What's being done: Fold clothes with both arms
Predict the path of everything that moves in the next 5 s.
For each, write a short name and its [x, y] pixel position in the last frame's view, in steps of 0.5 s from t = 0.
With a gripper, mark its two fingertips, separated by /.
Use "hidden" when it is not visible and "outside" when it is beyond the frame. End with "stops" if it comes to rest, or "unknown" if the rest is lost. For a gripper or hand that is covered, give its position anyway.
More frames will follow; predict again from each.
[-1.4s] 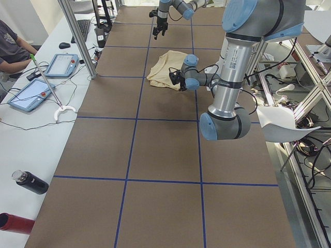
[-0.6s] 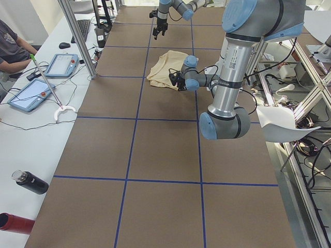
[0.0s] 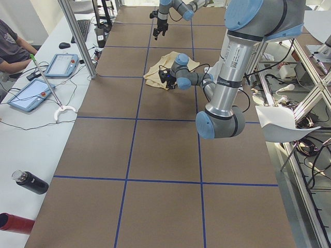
pale yellow shirt: [170, 70] [163, 74] [156, 78] [152, 81] stops
robot's left gripper: [167, 87]/[167, 87] [136, 86]/[136, 85] [121, 84]/[121, 79] [126, 85]/[124, 77] [129, 84]/[128, 76] [130, 84]/[129, 76] [130, 84]/[129, 76] [130, 85]/[129, 76] [130, 86]/[129, 78] [130, 86]/[129, 78] [136, 86]/[134, 77]
robot's right gripper: [156, 40]/[163, 37] [161, 45]/[168, 41] [172, 56]/[179, 53] [181, 64]/[190, 62] [174, 65]/[183, 66] [172, 66]/[182, 68] [174, 69]/[184, 70] [175, 70]/[182, 70] [174, 69]/[174, 69] [174, 69]/[175, 69] [177, 66]/[177, 66]

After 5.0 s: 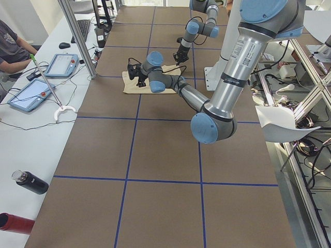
robot's left gripper: [137, 86]/[135, 77] [161, 87]/[158, 79] [180, 91]/[176, 84] [182, 92]/[179, 86] [182, 91]/[179, 86] [183, 92]/[180, 87] [182, 92]/[181, 90] [182, 87]/[182, 87] [183, 77]/[183, 77] [169, 74]/[169, 74] [149, 77]/[149, 77]
robot's right gripper: [177, 66]/[177, 66] [180, 67]/[180, 67] [179, 67]/[180, 67] [179, 66]/[180, 66] [179, 66]/[179, 66] [179, 66]/[179, 66] [179, 66]/[179, 66] [179, 66]/[179, 66] [181, 59]/[181, 59] [170, 56]/[170, 56] [152, 57]/[152, 57]

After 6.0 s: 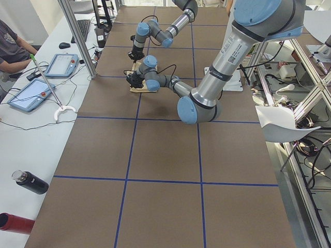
robot's left gripper: [132, 87]/[132, 87] [129, 87]/[129, 87] [124, 89]/[123, 88] [122, 92]/[116, 84] [128, 104]/[126, 91] [132, 127]/[137, 113] [138, 155]/[146, 141] [141, 170]/[149, 154] [146, 171]/[153, 153] [150, 173]/[156, 155] [149, 166]/[156, 149]
robot's right gripper: [135, 63]/[135, 63] [132, 65]/[132, 65] [125, 62]/[130, 62] [119, 51]/[129, 50] [126, 36]/[134, 33] [136, 16]/[139, 12] [152, 3]/outside [159, 3]/outside [162, 4]/[162, 1] [165, 5]/[164, 1] [165, 5]/[164, 0]

